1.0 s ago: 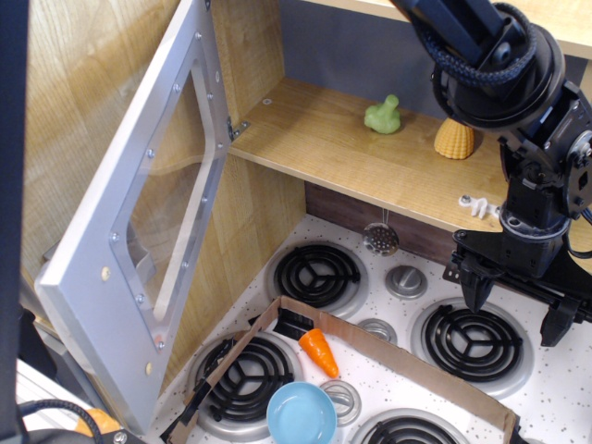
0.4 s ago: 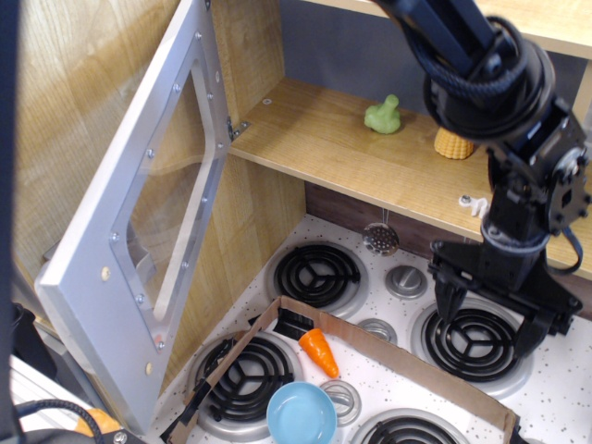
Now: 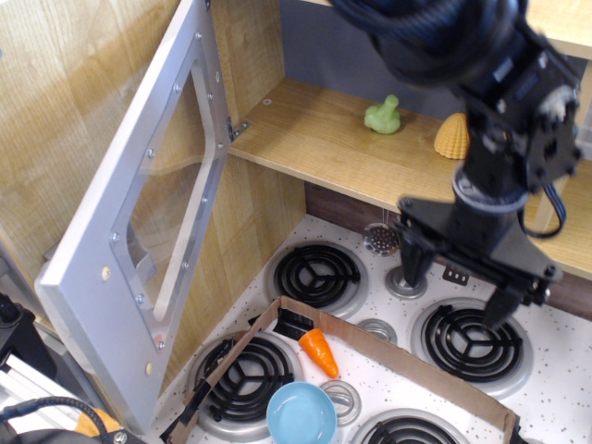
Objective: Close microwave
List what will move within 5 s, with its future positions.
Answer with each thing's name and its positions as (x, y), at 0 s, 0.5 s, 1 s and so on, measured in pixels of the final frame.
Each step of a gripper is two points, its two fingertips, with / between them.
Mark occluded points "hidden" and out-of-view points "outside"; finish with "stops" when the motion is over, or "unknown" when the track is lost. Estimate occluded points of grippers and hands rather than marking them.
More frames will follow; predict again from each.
grey microwave door: (150, 218) (150, 218) (150, 218) (150, 218) (150, 218) (150, 218) (150, 218) (165, 223) (268, 211) (332, 187) (376, 162)
black robot gripper: (412, 285)/(490, 327) (329, 250)/(409, 307) (252, 198)/(326, 269) (163, 148)/(230, 228) (60, 141)/(108, 222) (0, 155)/(15, 234) (0, 166)/(0, 242) (23, 180)/(66, 244) (130, 191)/(182, 244) (240, 197)/(293, 245) (324, 191)/(377, 236)

